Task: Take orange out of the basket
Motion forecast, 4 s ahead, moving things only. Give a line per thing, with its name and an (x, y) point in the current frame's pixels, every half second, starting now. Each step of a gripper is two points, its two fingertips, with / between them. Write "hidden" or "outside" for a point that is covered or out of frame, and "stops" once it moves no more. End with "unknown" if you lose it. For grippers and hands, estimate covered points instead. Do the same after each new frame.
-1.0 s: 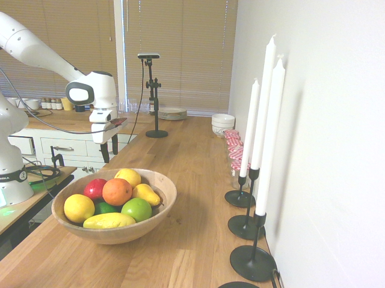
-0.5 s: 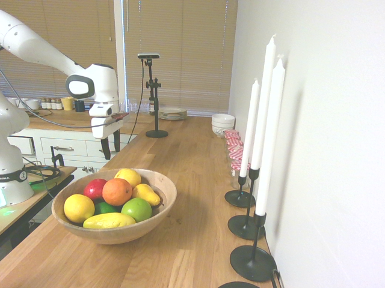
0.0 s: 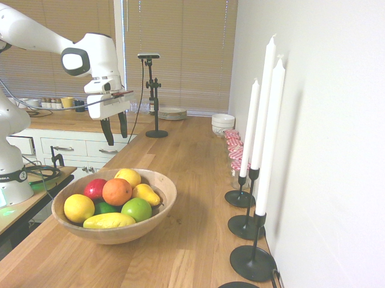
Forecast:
orange: (117, 192) (117, 192) (117, 192) (114, 194) (115, 194) (123, 173) (143, 120) (145, 143) (147, 166)
robot gripper: (111, 145)/(125, 137) (103, 159)/(123, 149) (95, 184)/(120, 170) (96, 204)/(121, 186) (101, 207)/(122, 189) (113, 184)/(128, 170) (137, 127)/(144, 119) (140, 149)/(146, 141) (142, 172)/(148, 164)

